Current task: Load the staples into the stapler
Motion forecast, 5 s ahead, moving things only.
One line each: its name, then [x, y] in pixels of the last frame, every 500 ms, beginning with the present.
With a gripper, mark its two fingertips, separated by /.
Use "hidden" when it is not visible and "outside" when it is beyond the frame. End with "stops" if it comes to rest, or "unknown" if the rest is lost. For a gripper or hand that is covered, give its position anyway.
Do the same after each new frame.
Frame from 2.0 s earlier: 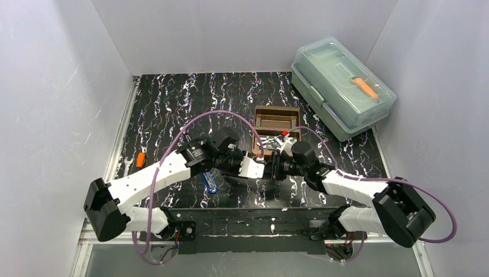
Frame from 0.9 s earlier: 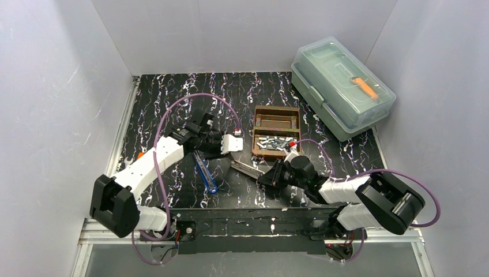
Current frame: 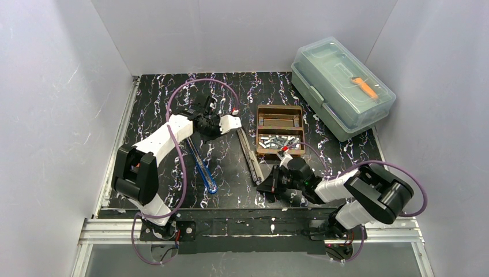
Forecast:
black and silver stapler: [249, 155] [235, 157] stops
left gripper: [235, 132]/[238, 126] [207, 143]/[221, 132] [190, 150]/[199, 147] [179, 152]/[189, 151] [170, 145]/[178, 139] [167, 135]/[167, 110] [166, 134]/[166, 109] [162, 130]/[161, 106] [164, 131]/[162, 106] stops
right gripper: [257, 188]/[261, 182] [243, 190]/[248, 182] [234, 190]/[242, 179] [236, 186]/[244, 174] [209, 171]/[211, 159] [196, 168]/[202, 166] [194, 167]/[201, 166] [195, 166]/[202, 164] [198, 163]/[206, 162] [202, 160]/[210, 159] [221, 149]/[229, 148]

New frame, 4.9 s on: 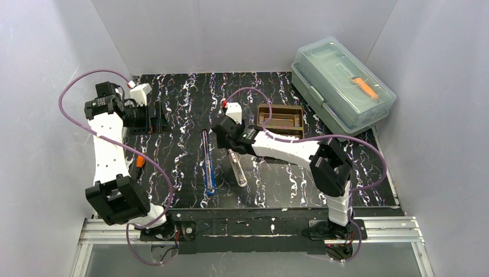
right gripper: [220, 148]/[228, 147] [226, 153]/[233, 152] [229, 156]/[237, 155] [236, 149]/[243, 148] [260, 119]/[267, 122] [261, 125]/[269, 129] [266, 126]/[273, 132] [267, 127]/[275, 133] [270, 130]/[277, 135] [282, 136]/[288, 140] [284, 139]/[290, 143]

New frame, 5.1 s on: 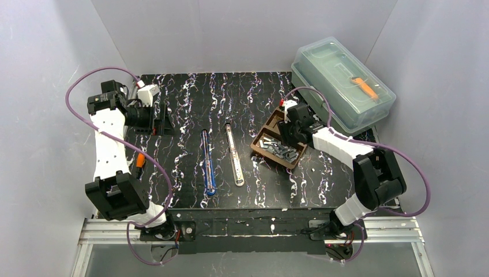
brown staple tray: [283, 138] [283, 138] [285, 141] [292, 148] [298, 154] stops
left gripper: [173, 134]/[168, 109] [173, 134]/[168, 109] [173, 134]/[168, 109] [173, 134]/[168, 109] [175, 135]/[169, 110] [177, 135]/[169, 111] [173, 128]/[166, 103] [173, 128]/[166, 103] [173, 127]/[166, 102] [179, 128]/[172, 103] [185, 130]/[179, 104]
right gripper: [283, 140]/[290, 144] [278, 137]/[285, 141] [280, 137]/[286, 140] [290, 143]/[294, 148] [296, 150]/[299, 155] [294, 145]/[301, 148] [289, 135]/[302, 139] [279, 146]/[290, 148] [279, 149]/[288, 151] [281, 156]/[289, 157] [284, 164]/[290, 165]

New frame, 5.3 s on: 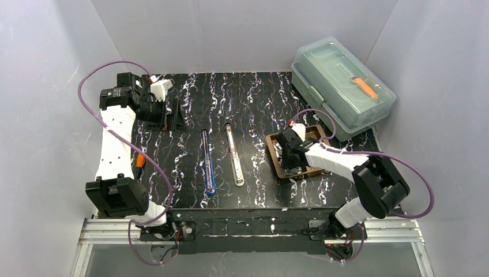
right gripper: [284, 167]/[290, 168] [286, 164]/[291, 165] [284, 160]/[288, 161] [271, 158]/[275, 160] [256, 164]/[260, 166] [262, 156]/[267, 158] [268, 148]/[274, 151] [275, 153]/[281, 155] [281, 157]/[287, 159] [285, 159]/[291, 161] [286, 160]/[291, 161]

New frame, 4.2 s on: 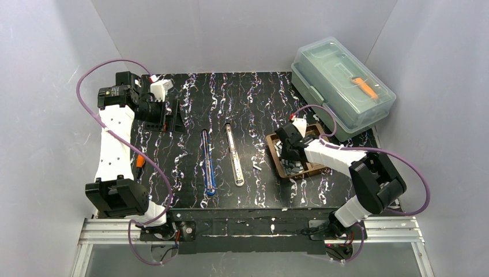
right gripper: [284, 159]/[290, 161] [285, 160]/[291, 161] [286, 160]/[291, 161] [288, 160]/[292, 162] [289, 161]/[293, 162] [289, 159]/[293, 160] [284, 154]/[287, 155] [269, 150]/[272, 152] [251, 159]/[254, 159] [250, 157]/[254, 157] [278, 142]/[284, 144]

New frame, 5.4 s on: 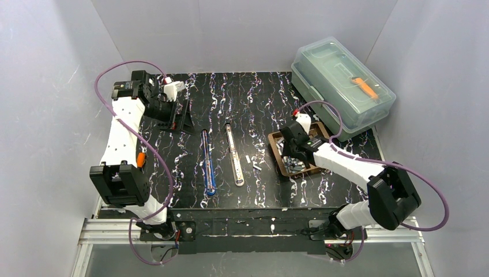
right gripper: [286, 155]/[291, 157] [289, 163]/[294, 164] [290, 164]/[293, 165] [290, 164]/[293, 166] [291, 161]/[294, 162] [286, 152]/[289, 154] [266, 157]/[269, 158] [262, 159]/[265, 160] [260, 158]/[266, 159] [266, 150]/[272, 151] [272, 141]/[277, 142]

